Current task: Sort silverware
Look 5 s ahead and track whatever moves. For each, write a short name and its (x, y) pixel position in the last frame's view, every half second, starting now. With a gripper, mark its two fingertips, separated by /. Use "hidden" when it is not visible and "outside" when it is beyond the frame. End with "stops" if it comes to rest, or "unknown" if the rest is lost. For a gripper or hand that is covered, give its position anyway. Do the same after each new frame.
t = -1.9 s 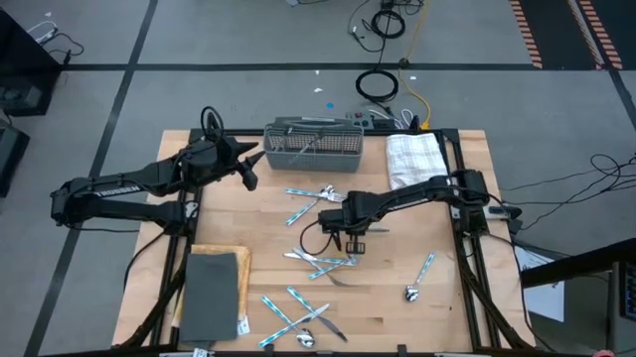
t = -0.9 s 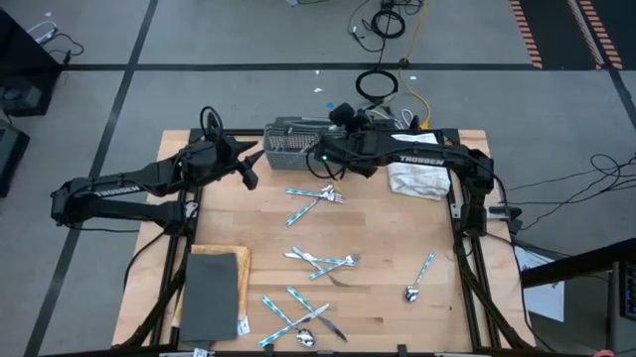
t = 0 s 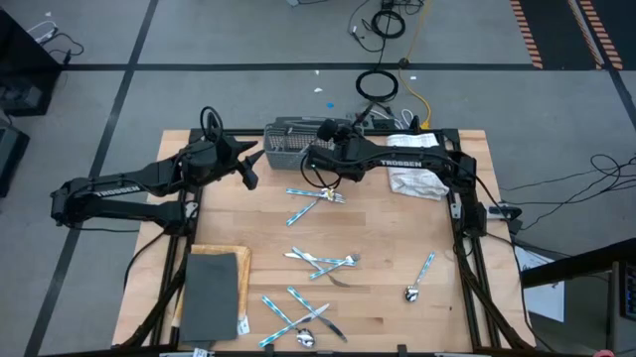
knife with blue patterned handle: (356, 125) (351, 130) (347, 135) stops
fork with blue patterned handle: (316, 194) (316, 194) (316, 194) (316, 194) (316, 194) (316, 194) (317, 192) (321, 187) (324, 182) (321, 169) (310, 145)
robot's left gripper: (258, 142)/(265, 150) (262, 146)/(267, 154) (281, 164)/(285, 172) (308, 180)/(309, 190) (311, 192)/(310, 201) (313, 187)/(313, 195) (314, 188)/(314, 196) (312, 197)/(312, 201) (315, 197)/(316, 198) (329, 143)/(330, 144) (298, 119)/(299, 120)
robot's right gripper: (353, 127)/(349, 125) (354, 121)/(347, 115) (362, 98)/(363, 88) (389, 112)/(398, 101) (392, 129)/(401, 118) (390, 138)/(399, 126) (389, 140)/(397, 128) stops

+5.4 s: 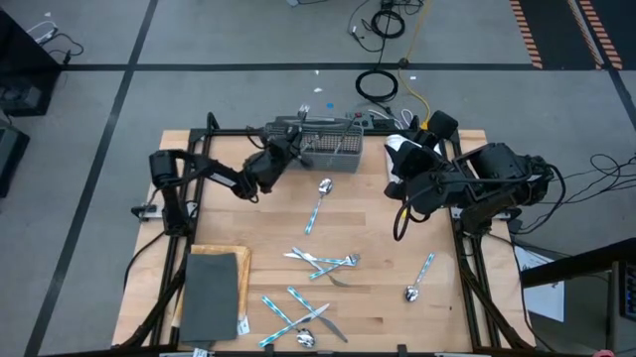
fork with blue patterned handle: (301, 126) (306, 137) (309, 144) stops
knife with blue patterned handle: (322, 269) (322, 269) (322, 269) (322, 269) (322, 269) (322, 269) (322, 269) (322, 269) (322, 269) (321, 267) (326, 249)
robot's left gripper: (302, 130)/(304, 131) (301, 135)/(306, 138) (303, 130)/(309, 134) (304, 157)/(307, 165) (304, 233)/(301, 240) (315, 258)/(311, 265) (320, 259)/(316, 266) (318, 262)/(315, 268) (320, 266)/(316, 272) (320, 267)/(319, 269) (320, 257)/(319, 259)
robot's right gripper: (386, 143)/(395, 131) (385, 146)/(393, 134) (385, 148)/(392, 135) (386, 148)/(393, 135) (387, 147)/(394, 134) (385, 153)/(391, 140) (385, 159)/(389, 146) (389, 160)/(393, 146) (390, 160)/(393, 146) (391, 159)/(395, 145) (398, 154)/(402, 140)

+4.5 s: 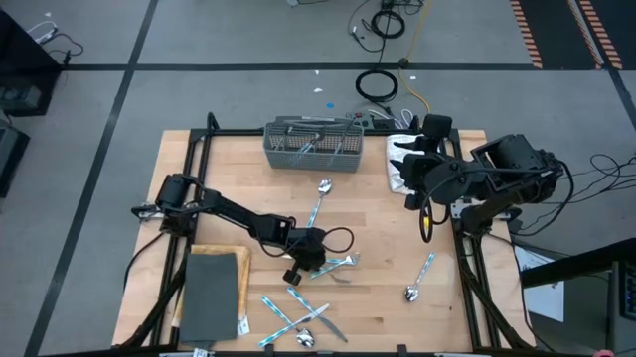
knife with blue patterned handle: (321, 267) (326, 249) (322, 236) (306, 210) (288, 172) (282, 143) (303, 155) (309, 130) (303, 115) (304, 116) (307, 125)
fork with blue patterned handle: (335, 266) (335, 261) (332, 244) (341, 228) (348, 223) stops
robot's left gripper: (320, 267)/(319, 269) (320, 257)/(319, 259) (303, 239)/(302, 241) (285, 208)/(286, 210) (289, 143)/(291, 144) (275, 139)/(277, 139) (343, 175)/(344, 177) (330, 128)/(332, 129) (303, 113)/(304, 113) (307, 119)/(308, 120) (305, 121)/(311, 124)
robot's right gripper: (391, 159)/(395, 145) (398, 154)/(402, 140) stops

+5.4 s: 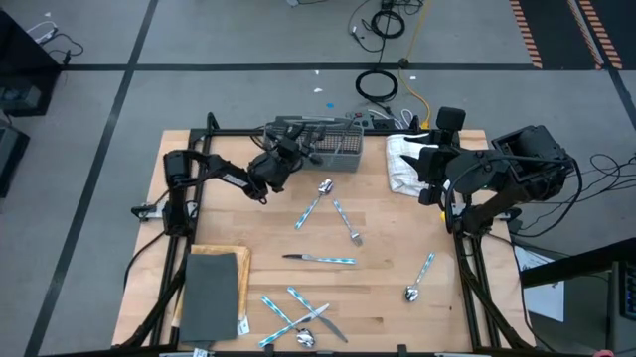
robot's left gripper: (307, 123)/(314, 127) (333, 173)/(335, 181) (314, 245)/(312, 253) (314, 256)/(312, 263) (317, 258)/(315, 265) (317, 254)/(316, 261) (323, 251)/(322, 258) (332, 235)/(333, 242) (331, 245)/(331, 253) (317, 250)/(315, 265) (317, 252)/(314, 267)
robot's right gripper: (401, 154)/(405, 140) (402, 154)/(405, 140) (401, 154)/(406, 140) (400, 161)/(403, 147) (400, 161)/(403, 147) (400, 161)/(403, 147) (399, 165)/(402, 151) stops

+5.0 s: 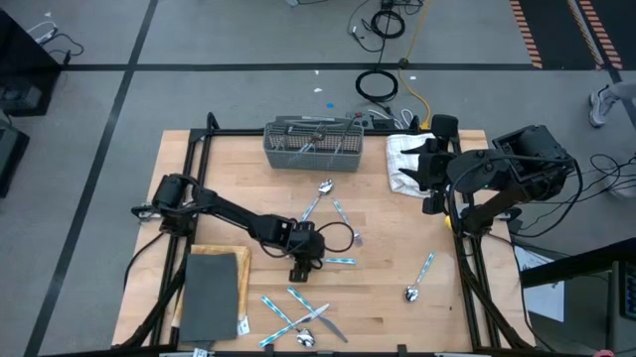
knife with blue patterned handle: (320, 259) (321, 256) (310, 248) (303, 243) (300, 242) (301, 244) (304, 243) (292, 244) (293, 245) (293, 247) (287, 251)
robot's left gripper: (317, 252)/(314, 267) (312, 258)/(312, 260) (307, 252)/(307, 252) (303, 246)/(303, 246) (309, 239)/(307, 252) (304, 241)/(300, 253) (305, 249)/(305, 250) (289, 244)/(289, 244) (305, 250)/(302, 262) (302, 255)/(298, 265) (299, 260)/(299, 261)

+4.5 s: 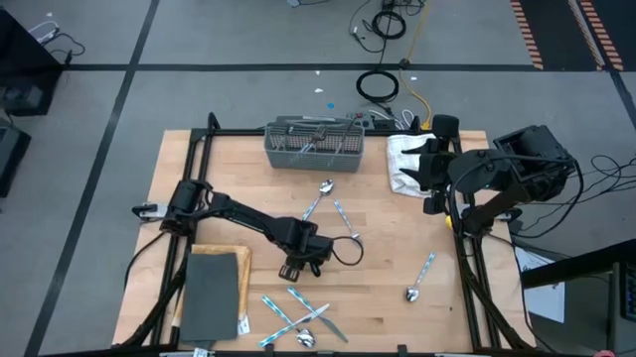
knife with blue patterned handle: (293, 247) (287, 251) (272, 232) (262, 183) (279, 154) (302, 131) (320, 112) (321, 107) (323, 101) (322, 110) (321, 115)
robot's left gripper: (302, 255)/(298, 265) (299, 260)/(299, 261) (270, 240)/(270, 241) (269, 191)/(269, 191) (270, 148)/(270, 149) (322, 137)/(321, 137) (335, 130)/(335, 131) (333, 116)/(332, 116) (332, 122)/(331, 122) (329, 130)/(328, 130) (326, 135)/(325, 135)
robot's right gripper: (399, 168)/(401, 153) (407, 165)/(409, 151) (411, 163)/(413, 148) (411, 163)/(413, 148) (410, 163)/(413, 149) (410, 163)/(413, 148) (410, 163)/(413, 149) (410, 163)/(413, 148) (408, 164)/(411, 150) (399, 171)/(401, 157) (396, 177)/(398, 162)

